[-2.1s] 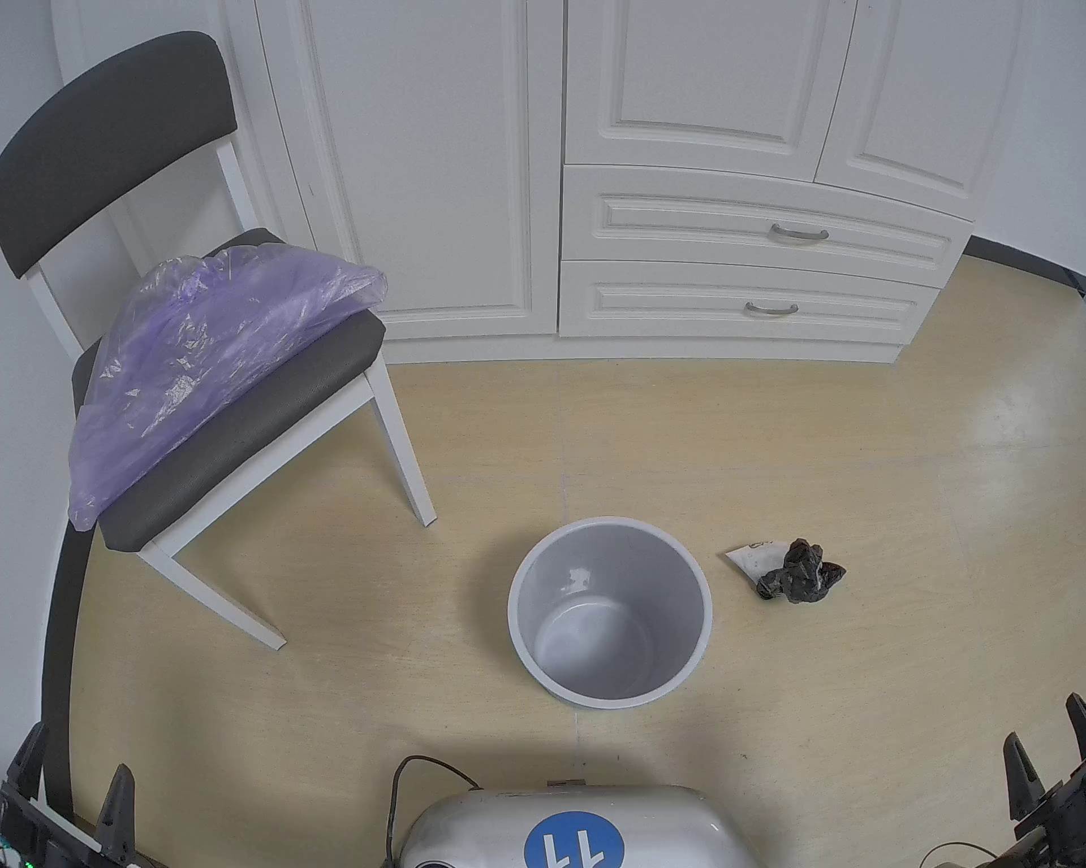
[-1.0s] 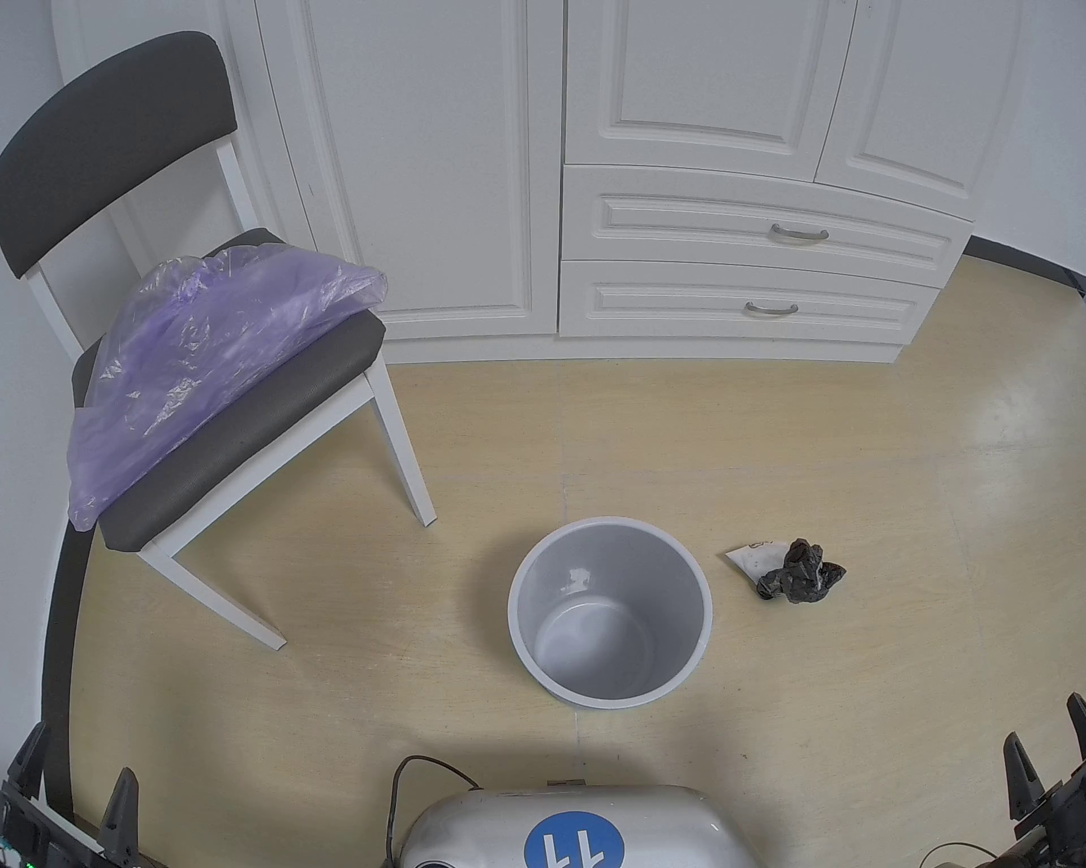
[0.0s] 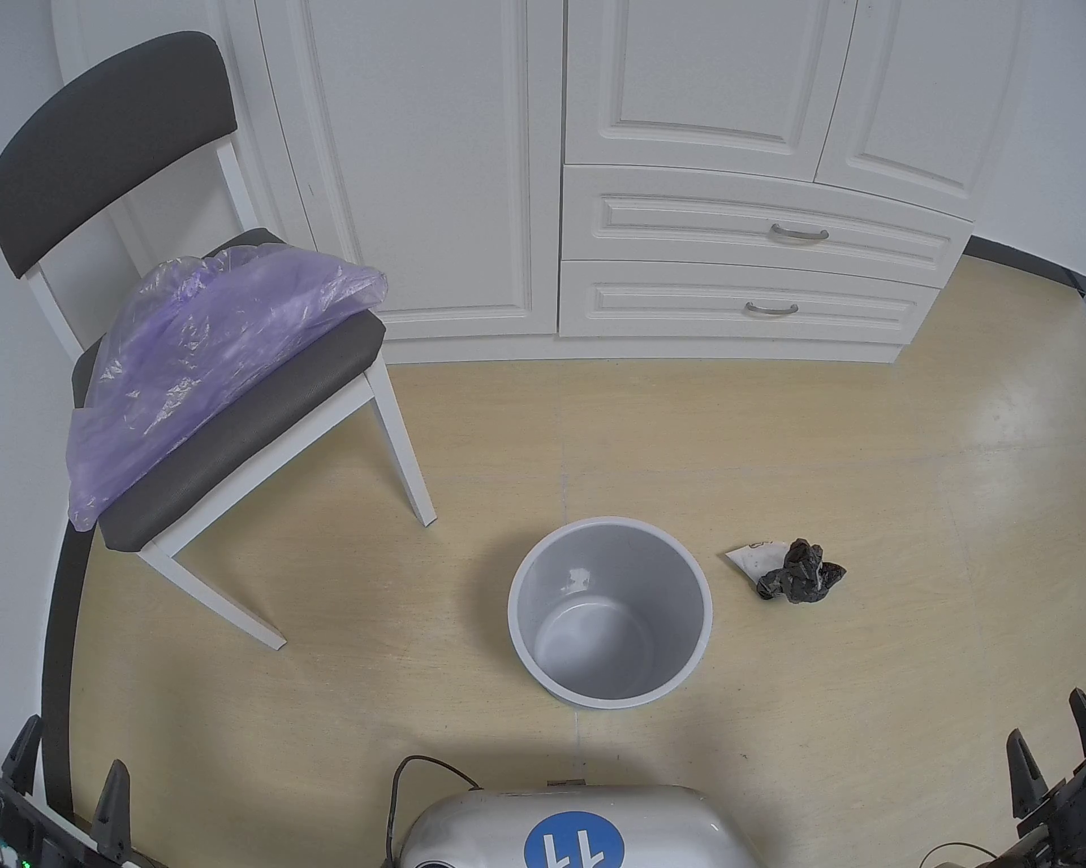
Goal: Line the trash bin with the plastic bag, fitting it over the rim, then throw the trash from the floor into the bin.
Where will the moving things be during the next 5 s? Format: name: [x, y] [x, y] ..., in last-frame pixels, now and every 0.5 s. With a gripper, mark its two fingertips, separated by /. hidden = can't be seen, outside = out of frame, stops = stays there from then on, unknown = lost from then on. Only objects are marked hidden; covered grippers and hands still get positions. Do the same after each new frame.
robot's left gripper: [43, 724]/[122, 766] outside/[24, 670] outside/[61, 543] outside/[48, 544] outside/[43, 562] [17, 532]/[70, 549] [17, 534]/[68, 546] [23, 527]/[72, 538] [26, 505]/[73, 503] [26, 534]/[75, 532] [26, 547]/[78, 553]
robot's right gripper: [1014, 734]/[1073, 696] [1079, 654]/outside [1054, 489]/outside [1018, 479]/[1067, 473] [1005, 489]/[1056, 482] [1002, 487]/[1053, 482] [1005, 483]/[1055, 480] [1004, 483]/[1054, 480] [1010, 472]/[1059, 472] stops

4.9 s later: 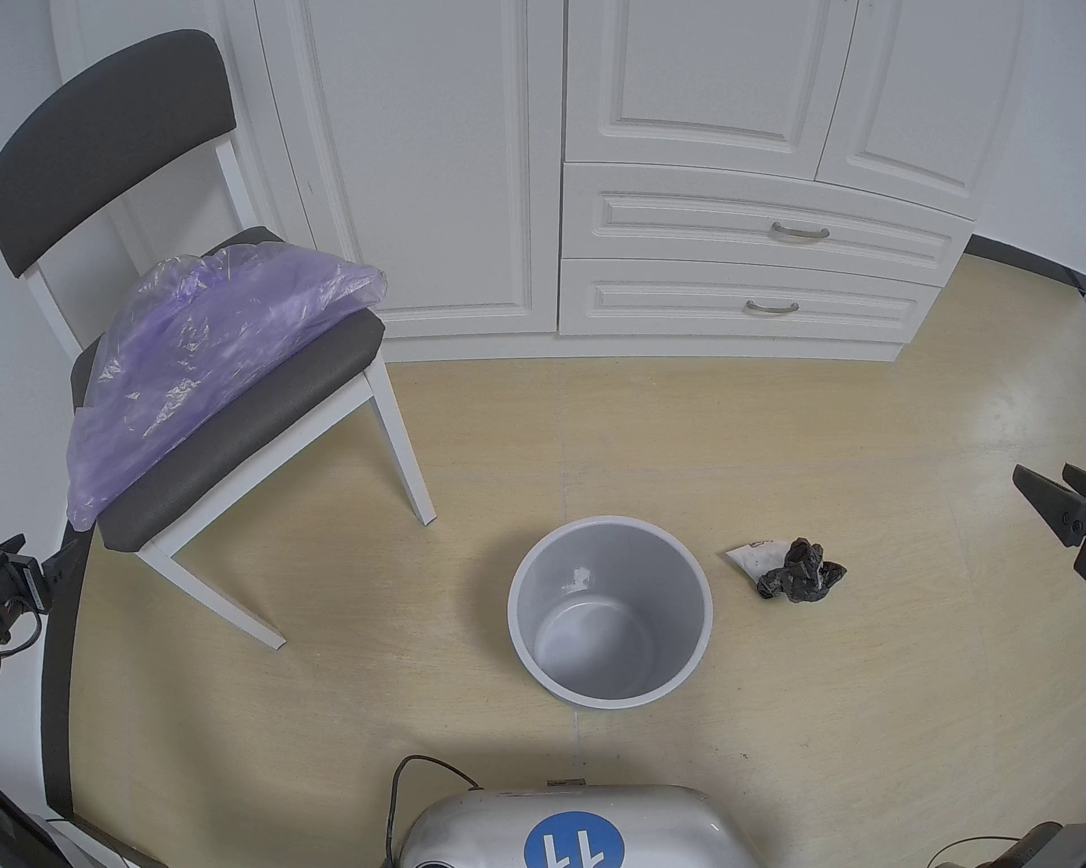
robot's left gripper: [24, 544]/[76, 548] [31, 556]/[85, 569] [33, 532]/[84, 539] [18, 486]/[66, 483] [28, 525]/[74, 515] [32, 526]/[74, 512] [41, 535]/[84, 523] [44, 526]/[86, 511] [42, 479]/[84, 462] [59, 498]/[100, 488] [77, 489]/[113, 473]
robot's right gripper: [1019, 473]/[1066, 471] [1015, 478]/[1063, 475] [1011, 480]/[1059, 477] [1008, 480]/[1056, 479] [1005, 485]/[1054, 483] [998, 490]/[1048, 488] [997, 490]/[1047, 488] [997, 488]/[1047, 486] [1001, 484]/[1050, 483] [999, 485]/[1049, 484] [993, 494]/[1043, 490]

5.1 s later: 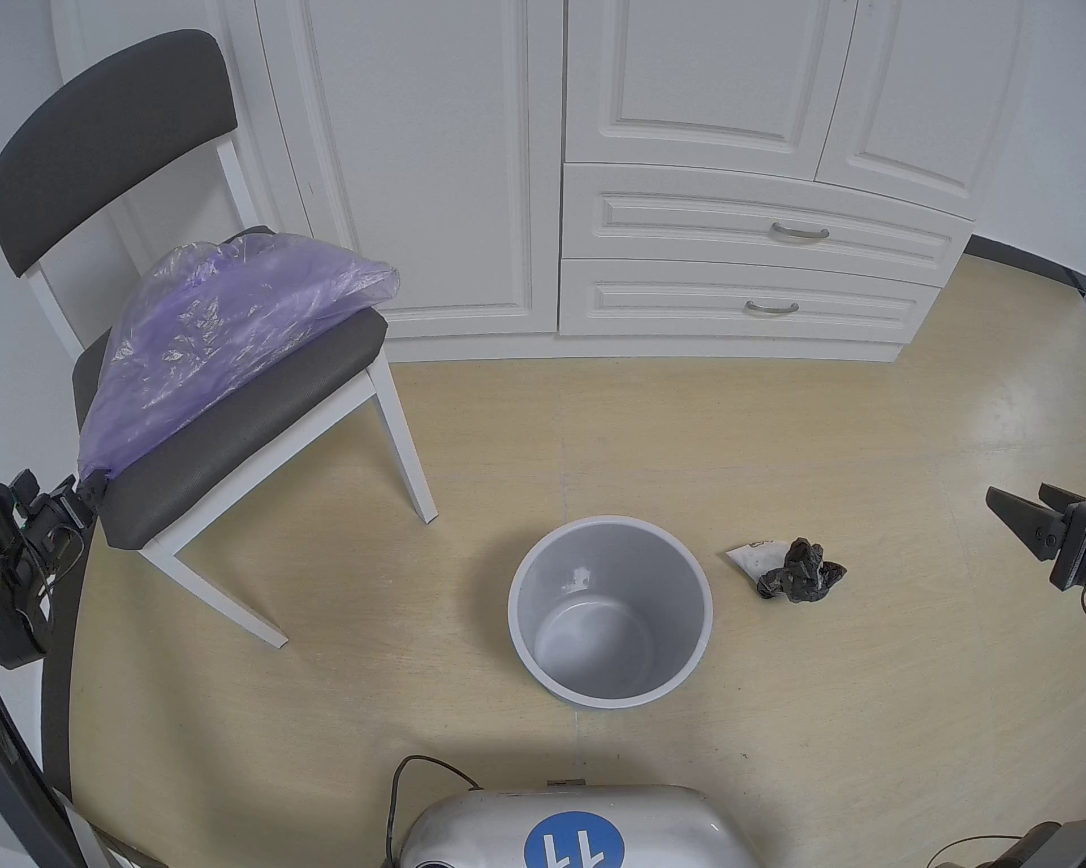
purple plastic bag: [217, 334] [214, 332] [219, 335] [240, 333] [282, 339] [337, 331] [411, 356] [493, 408] [532, 481] [510, 481] [488, 481]
robot's left gripper: [78, 483]/[114, 467] [92, 464]/[97, 462] [96, 462]/[98, 461] [127, 400]/[130, 400] [196, 381]/[199, 380] [273, 356]/[278, 356] [358, 389]/[364, 390] [387, 395]/[395, 398] [418, 372]/[426, 374] [407, 375]/[416, 378] [390, 374]/[398, 377]
robot's right gripper: [992, 495]/[1042, 491] [988, 498]/[1038, 493] [989, 506]/[1039, 496] [998, 503]/[1043, 487] [997, 505]/[1043, 486] [1004, 453]/[1047, 439] [966, 482]/[1013, 455] [958, 487]/[1007, 458] [967, 488]/[1016, 453] [972, 493]/[1022, 450] [984, 490]/[1035, 447]

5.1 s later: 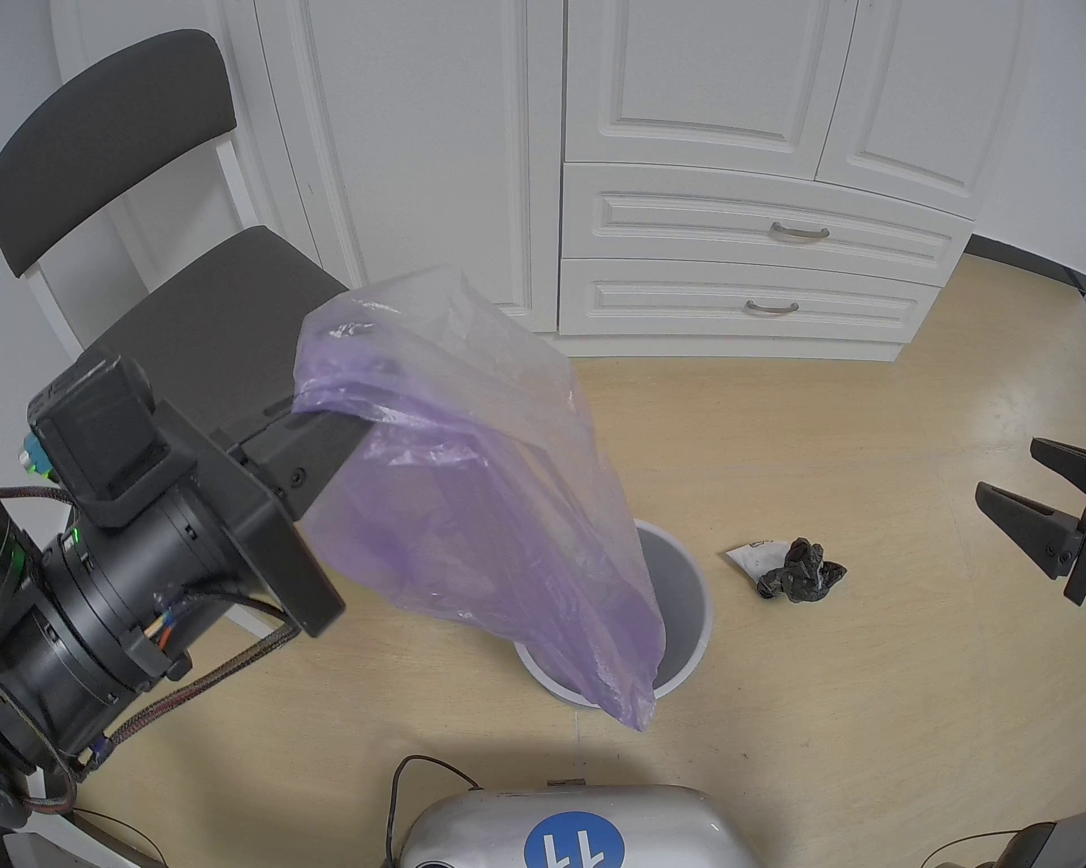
purple plastic bag: [484, 481] [523, 437] [563, 393] [602, 349] [604, 319] [616, 312] [613, 346] [602, 357] [594, 305] [548, 287] [502, 270]
robot's left gripper: [391, 378]/[399, 381] [392, 329]/[400, 331] [515, 200]/[526, 199] [492, 109]/[502, 106] [552, 105]/[564, 102] [588, 82]/[603, 77] [573, 109]/[586, 105] [576, 59]/[590, 54] outside outside outside
robot's right gripper: [983, 490]/[1034, 447] [959, 503]/[1015, 457] [917, 489]/[977, 461] [847, 581]/[911, 527] [785, 541]/[854, 510] [744, 511]/[816, 496] [781, 534]/[850, 509] [755, 557]/[827, 527] [686, 575]/[762, 552] [618, 513]/[683, 507] [563, 571]/[637, 570]

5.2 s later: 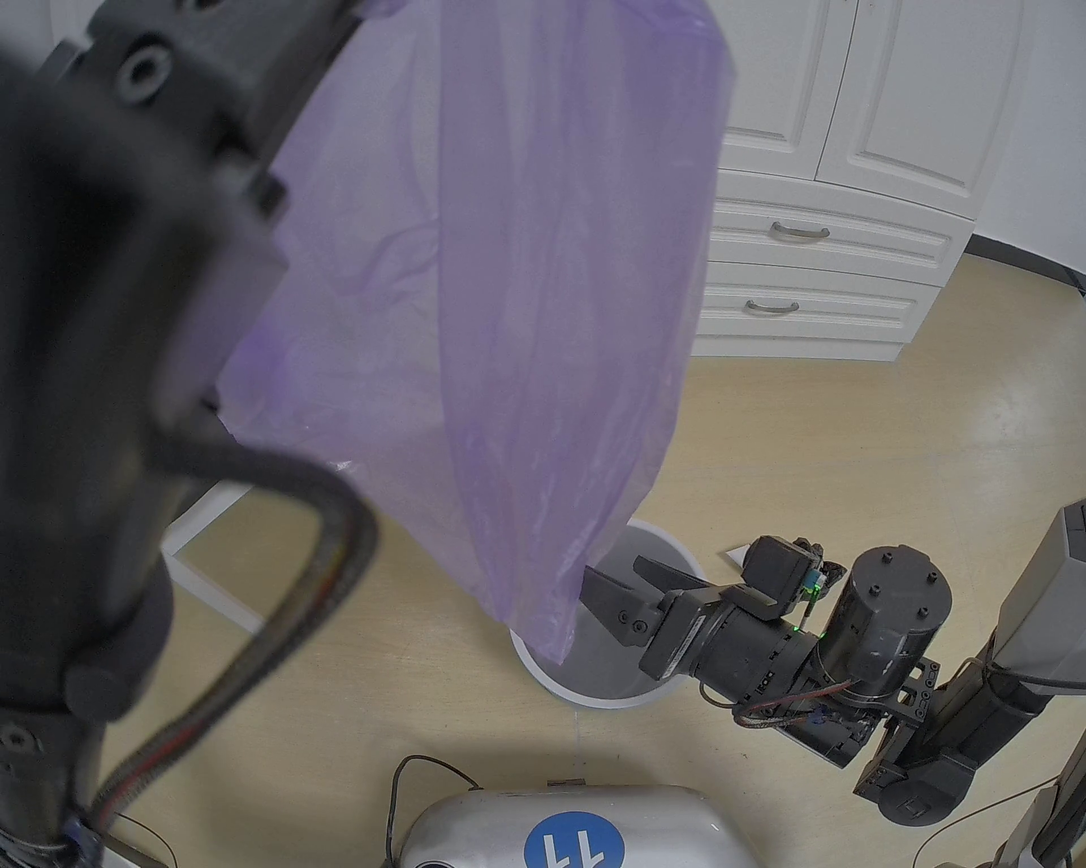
purple plastic bag: [484, 263] [543, 331] [585, 322] [611, 237] [615, 225] [585, 313] [574, 303] [604, 278] [632, 275] [635, 297] [637, 318]
robot's left gripper: outside [565, 13]/[575, 4] [603, 13]/[614, 4] outside outside outside outside outside outside outside [590, 160]/[599, 156]
robot's right gripper: [563, 564]/[638, 564] [573, 581]/[648, 562] [558, 606]/[639, 583] [543, 534]/[631, 540] [626, 446]/[701, 466] [577, 636]/[650, 612] [538, 628]/[616, 624] [552, 509]/[626, 531] [559, 484]/[634, 511] [594, 490]/[624, 501] [682, 492]/[686, 493]

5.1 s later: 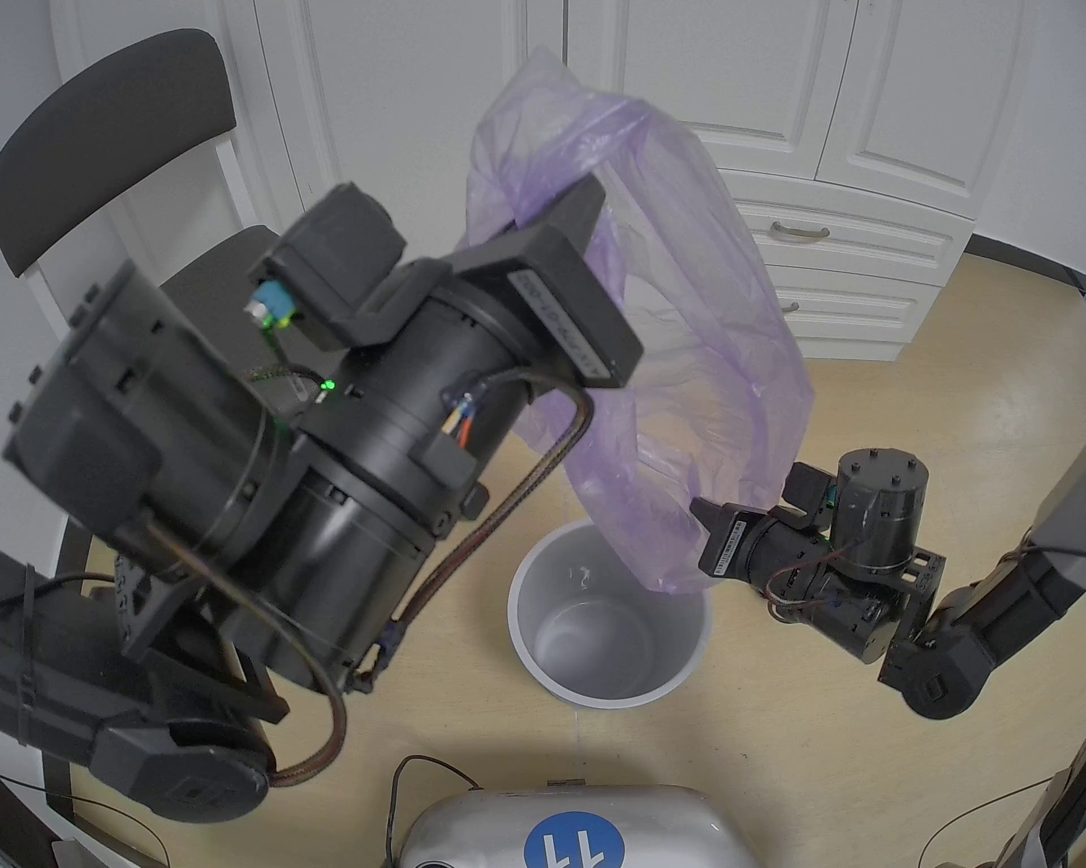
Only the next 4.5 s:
purple plastic bag: [638, 322] [653, 409] [670, 468] [675, 512] [673, 525] [658, 522] [654, 504] [648, 514] [645, 556] [648, 570]
robot's left gripper: [588, 201]/[597, 199] [543, 381]/[550, 381] [495, 439]/[501, 440] [476, 490]/[483, 492] [475, 499]/[481, 501] [467, 500]/[473, 503] [425, 461]/[431, 463] [410, 481]/[415, 483] [390, 505]/[395, 507] [406, 522]/[411, 525]
robot's right gripper: [696, 506]/[700, 507] [779, 512]/[784, 513] [853, 520]/[858, 519] [864, 555]/[868, 553] [862, 561]/[866, 559] [841, 562]/[845, 560] [839, 519]/[843, 519] [850, 547]/[854, 545] [871, 598]/[874, 595] [865, 591]/[869, 588]

